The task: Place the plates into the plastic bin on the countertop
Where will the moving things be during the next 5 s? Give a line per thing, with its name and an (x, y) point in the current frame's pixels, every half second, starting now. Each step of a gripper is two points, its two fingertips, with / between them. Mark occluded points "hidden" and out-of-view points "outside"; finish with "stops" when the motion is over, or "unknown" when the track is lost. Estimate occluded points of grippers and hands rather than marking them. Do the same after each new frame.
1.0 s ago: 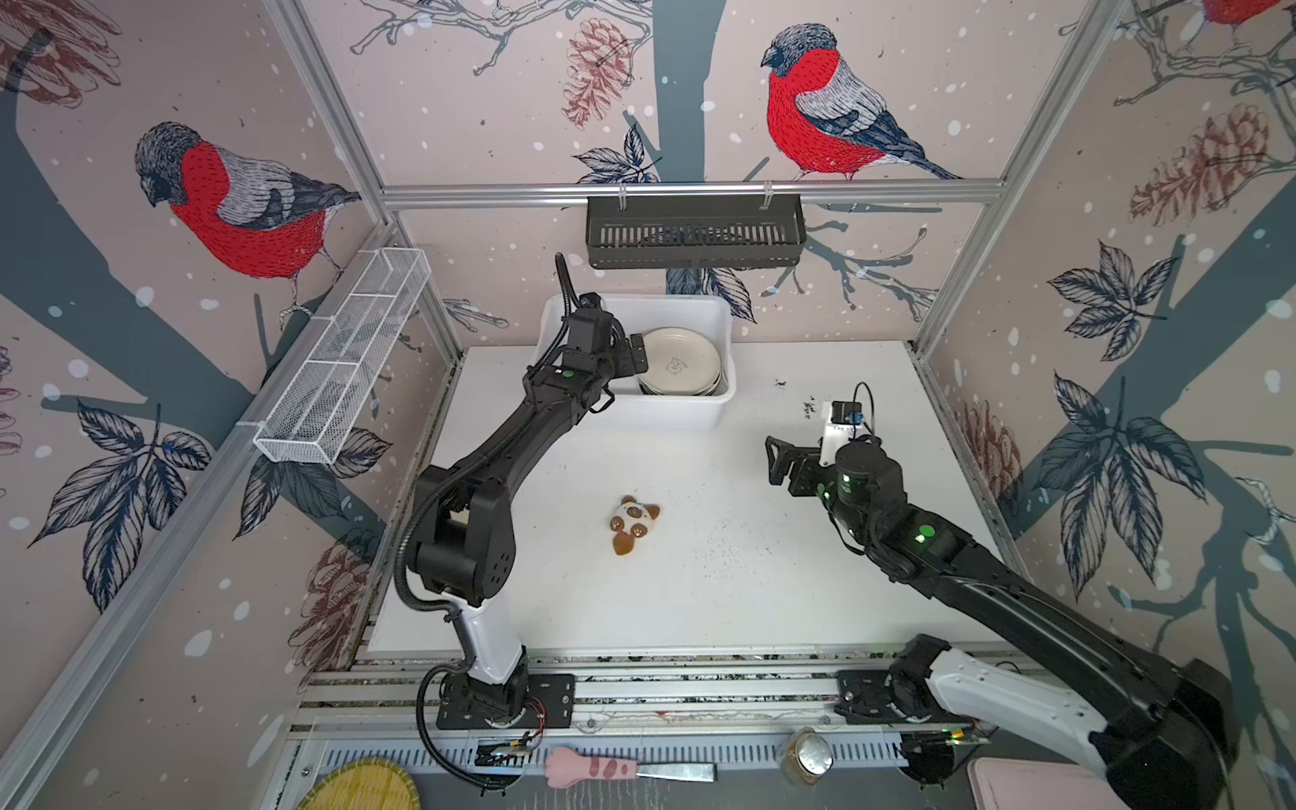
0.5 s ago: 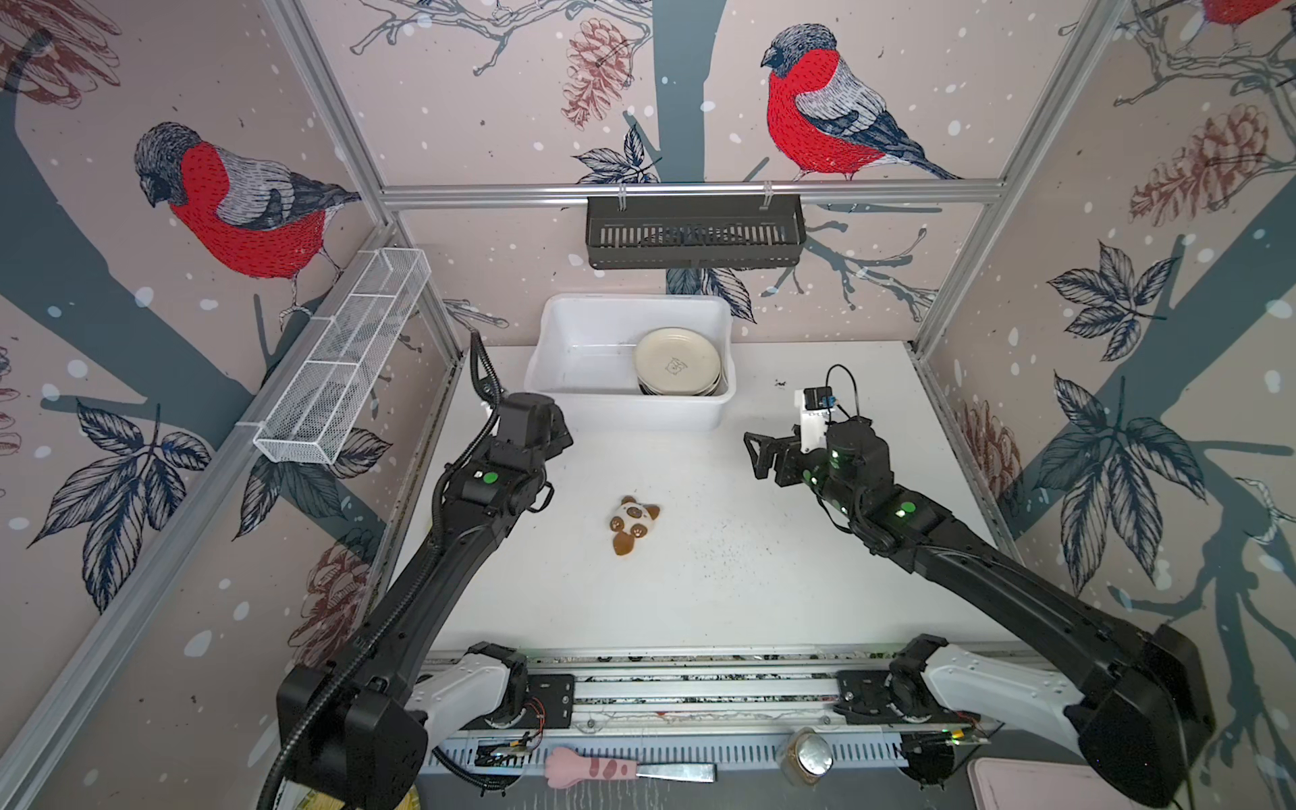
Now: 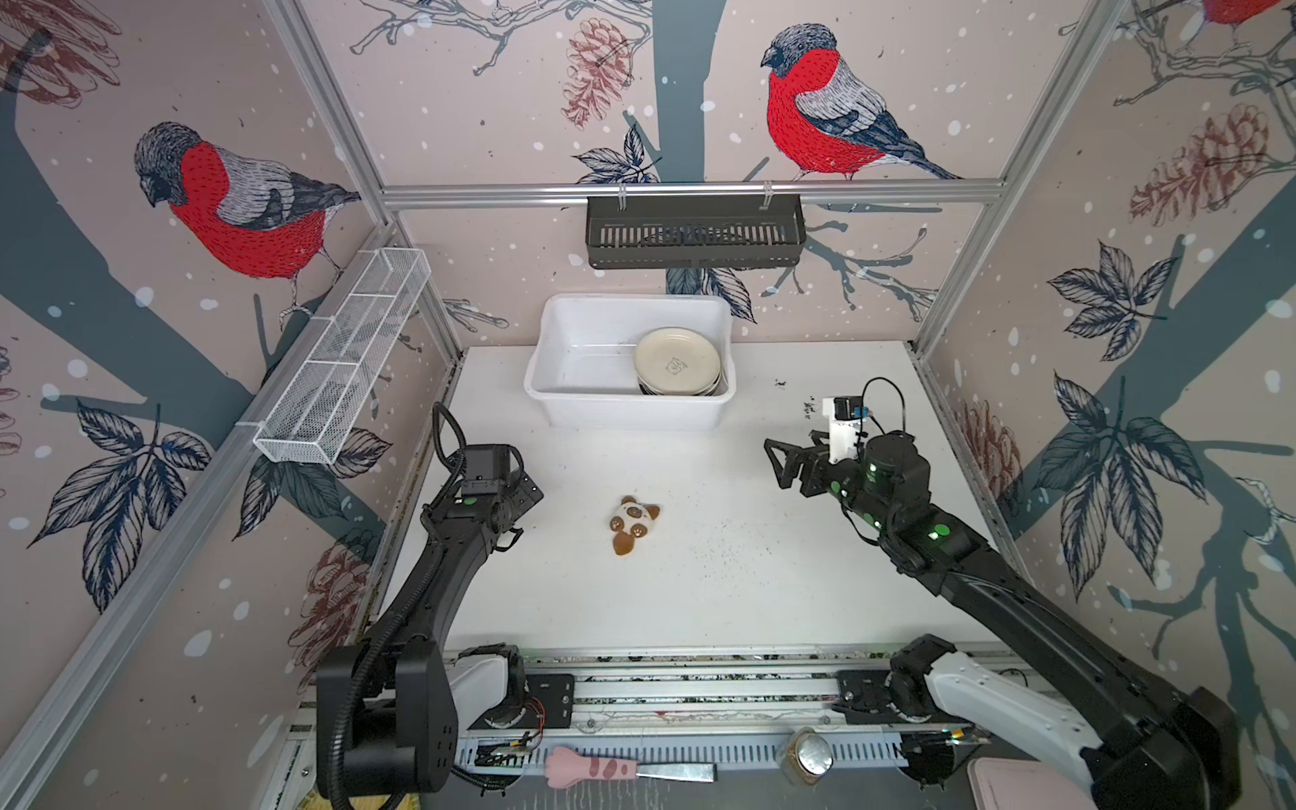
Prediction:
yellow patterned plate: hidden hidden (471, 526) (497, 528) (526, 520) (535, 510) (535, 510) (538, 506) (547, 498) (554, 483) (565, 450)
robot's left gripper: (482, 524)/(524, 490) (493, 530)/(533, 497) (505, 523)/(544, 494) (535, 514)/(569, 487) (550, 498)/(585, 474) (482, 527)/(510, 498) (497, 543)/(511, 525) (509, 536)/(511, 532) (512, 522)/(514, 520) (524, 501)/(525, 499) (525, 473)/(527, 471)

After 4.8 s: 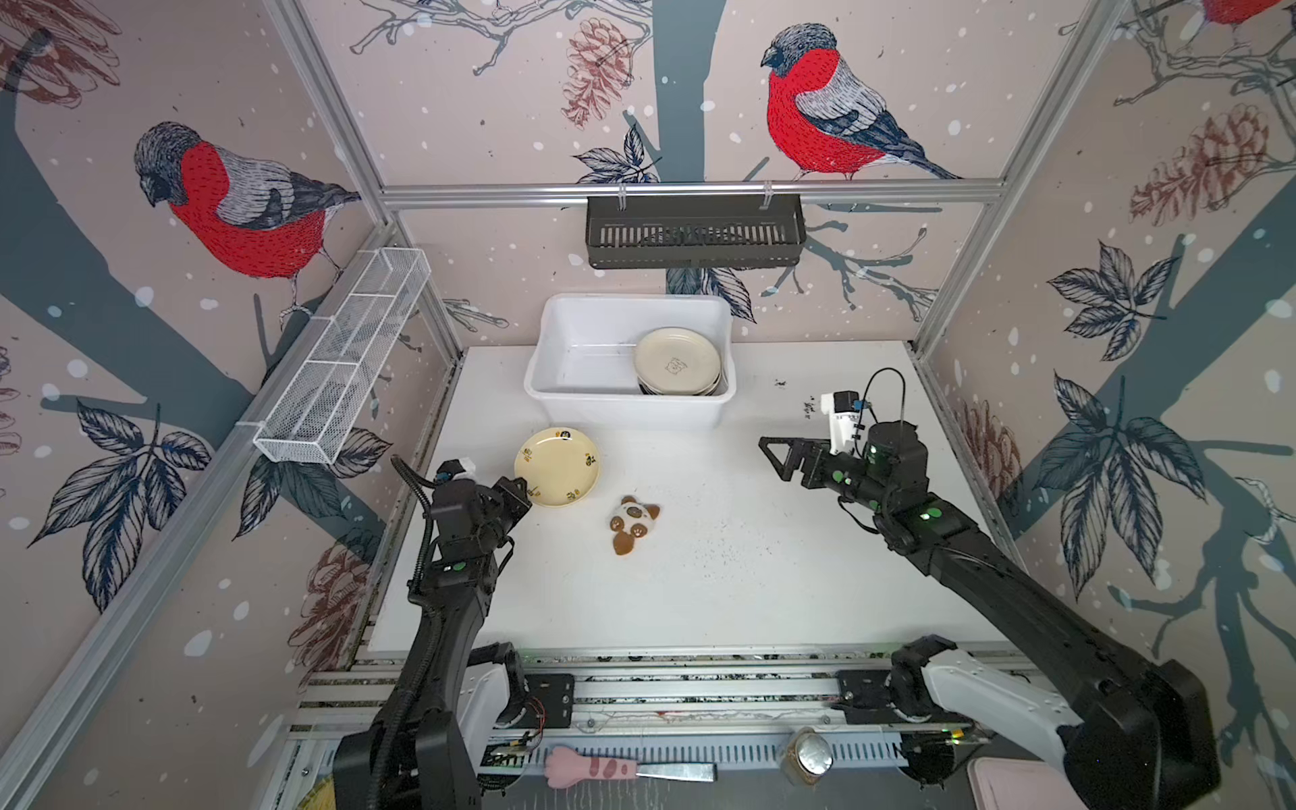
yellow patterned plate: (555, 466) (579, 425) (638, 370) (656, 350) (668, 346) (678, 360) stops
robot's left gripper: (522, 483)/(524, 481) (544, 440)/(546, 439) (605, 372)/(607, 371) (625, 350)/(627, 349) (640, 341)/(642, 340) (628, 344)/(665, 334) (597, 368)/(640, 358) (490, 427)/(539, 408) (471, 466)/(519, 448) (490, 472)/(539, 463) (489, 463)/(538, 453)
robot's right gripper: (761, 441)/(794, 443) (767, 436)/(800, 438) (782, 438)/(818, 443) (791, 443)/(829, 450) (796, 446)/(835, 453) (802, 446)/(841, 455) (814, 447)/(858, 460) (838, 446)/(888, 464) (891, 464)/(944, 491) (889, 451)/(940, 476) (874, 458)/(926, 474)

